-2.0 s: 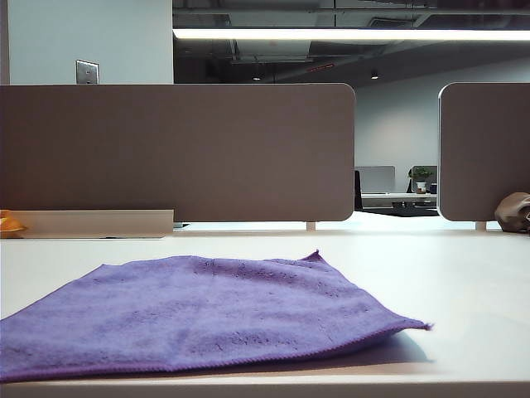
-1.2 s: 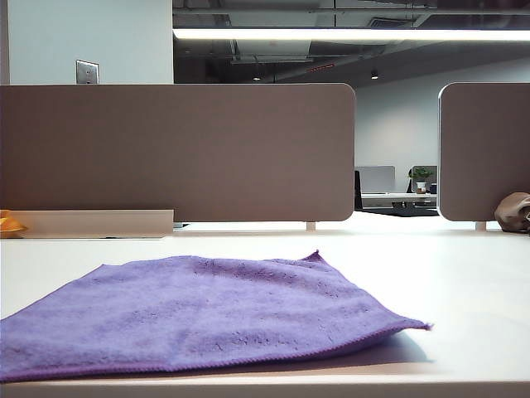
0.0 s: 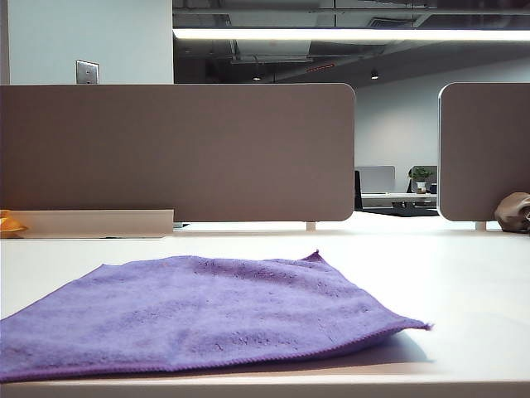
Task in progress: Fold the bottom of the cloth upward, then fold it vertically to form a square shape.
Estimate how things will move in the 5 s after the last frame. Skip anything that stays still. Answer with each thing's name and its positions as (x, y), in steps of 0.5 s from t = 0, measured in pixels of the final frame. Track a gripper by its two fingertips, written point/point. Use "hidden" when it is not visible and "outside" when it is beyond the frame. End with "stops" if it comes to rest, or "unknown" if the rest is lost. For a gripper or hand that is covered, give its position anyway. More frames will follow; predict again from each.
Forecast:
robot's left gripper: outside outside outside outside outside (51, 146)/(52, 145) (79, 179)/(80, 179) (87, 231)/(88, 230) (86, 255)/(94, 249) (108, 264)/(118, 257) (109, 260)/(119, 252)
robot's right gripper: outside outside outside outside outside (402, 102)/(405, 106) (348, 126)/(350, 129) (334, 192)/(343, 200) (327, 218)/(342, 233) (323, 224)/(343, 244) (311, 209)/(334, 234)

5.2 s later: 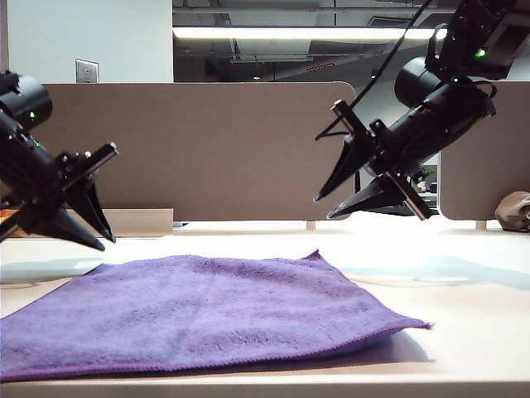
robot's left gripper: (113, 251)/(122, 243) (66, 171)/(74, 165) outside/(4, 160) outside outside outside outside outside outside outside outside
robot's right gripper: (313, 204)/(327, 221) (382, 179)/(405, 195) (462, 204)/(491, 227) (407, 259)/(439, 287) (404, 306)/(445, 337) (382, 298)/(413, 324) (370, 303)/(399, 329) (364, 298)/(392, 324) (361, 295)/(389, 322) (346, 279)/(373, 308) (349, 282)/(369, 304)

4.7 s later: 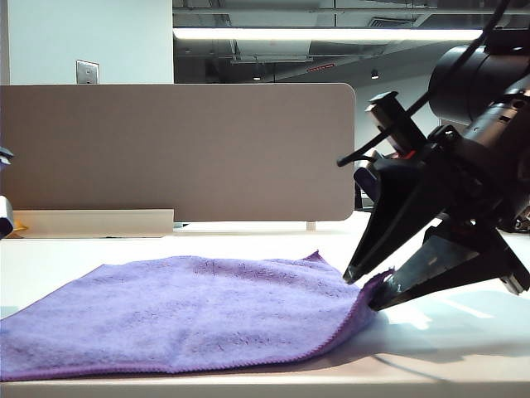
purple cloth: (190, 312) (192, 311) (189, 311) (205, 278) (209, 252) (210, 246) (212, 244) (214, 242) (217, 242) (238, 246) (248, 249)
robot's left gripper: outside outside (21, 324)/(24, 321) (76, 244)/(78, 241) (103, 194)/(104, 193) (97, 195)/(98, 194) (99, 216)/(100, 215) (110, 205)/(111, 204) (107, 209)/(117, 198) (119, 184)/(133, 163) (123, 186)/(136, 165)
robot's right gripper: (345, 278)/(372, 307) (351, 285)/(367, 301) (353, 287)/(360, 294) (317, 233)/(322, 240) (295, 175)/(299, 180) (287, 199)/(291, 203) (298, 176)/(301, 180) (294, 166)/(297, 169) (295, 166)/(298, 170) (302, 165)/(305, 169) (299, 169)/(302, 173)

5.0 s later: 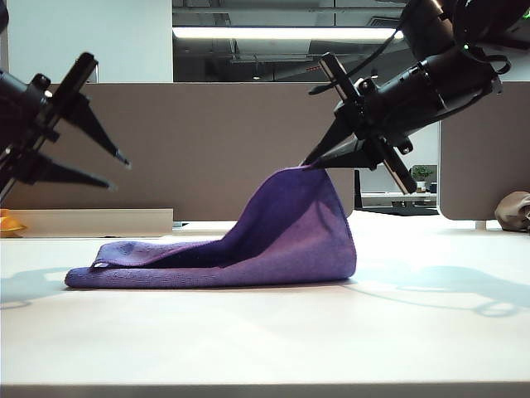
purple cloth: (248, 250) (245, 239) (243, 230) (243, 230) (246, 230) (250, 230) (249, 231) (249, 233) (241, 251) (234, 267) (235, 268)
robot's left gripper: (124, 185)/(136, 165) (95, 231)/(111, 215) (90, 261)/(106, 246) (92, 265)/(108, 250) (103, 262)/(117, 246) (120, 245)/(131, 230) (130, 229)/(136, 220) (130, 217)/(134, 210) (127, 216)/(132, 208) (125, 247)/(131, 239) (96, 266)/(103, 258)
robot's right gripper: (299, 170)/(302, 173) (287, 148)/(289, 152) (280, 127)/(282, 131) (280, 127)/(282, 131) (280, 127)/(282, 131) (279, 125)/(280, 129) (279, 127)/(281, 132) (280, 128)/(284, 137) (282, 131)/(310, 173) (289, 154)/(321, 195) (284, 151)/(316, 195)

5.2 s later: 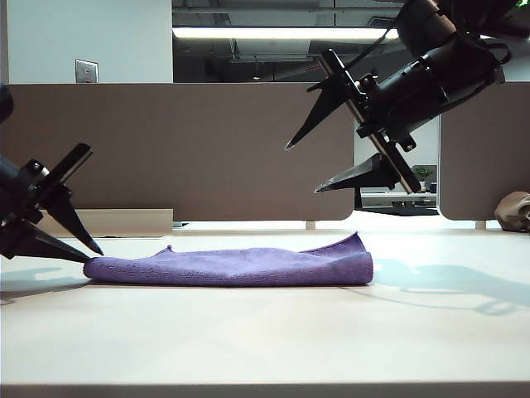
purple cloth: (235, 268) (238, 268) (243, 268) (238, 271) (233, 273) (229, 274) (229, 274) (229, 274) (228, 274) (228, 274) (222, 274)
robot's left gripper: (101, 265)/(108, 257) (98, 276)/(106, 267) (111, 267)/(113, 265) (83, 299)/(84, 298) (115, 250)/(116, 249) (123, 219)/(123, 218) (124, 240)/(125, 239) (126, 249)/(127, 248) (127, 254)/(128, 254) stops
robot's right gripper: (284, 151)/(315, 194) (281, 147)/(311, 192) (280, 145)/(309, 191) (278, 143)/(307, 190) (297, 171)/(334, 213) (347, 214)/(396, 246) (331, 224)/(377, 258) (336, 236)/(384, 268) (345, 244)/(396, 275) (343, 255)/(388, 283) (345, 255)/(364, 268)

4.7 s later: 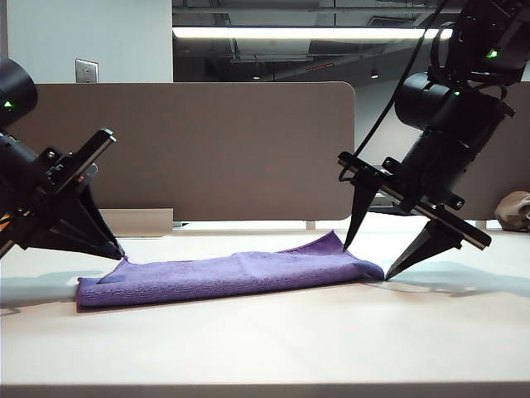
purple cloth: (228, 274) (218, 274) (204, 274) (195, 270) (184, 262) (169, 257) (143, 260) (126, 268) (121, 282) stops
robot's left gripper: (129, 258)/(130, 257) (128, 262)/(128, 261) (124, 270)/(125, 269) (128, 272)/(128, 271) (137, 245)/(138, 244) (135, 156)/(135, 155) (121, 108)/(121, 107) (106, 90)/(107, 89) (102, 82)/(102, 81) (97, 69)/(97, 68) (90, 52)/(91, 51)
robot's right gripper: (342, 255)/(387, 284) (346, 255)/(354, 261) (326, 237)/(329, 240) (266, 203)/(269, 206) (221, 189)/(224, 193) (178, 169)/(181, 173) (121, 181)/(124, 186) (86, 204)/(93, 213) (65, 196)/(99, 239) (134, 222)/(146, 234) (176, 230)/(180, 232)

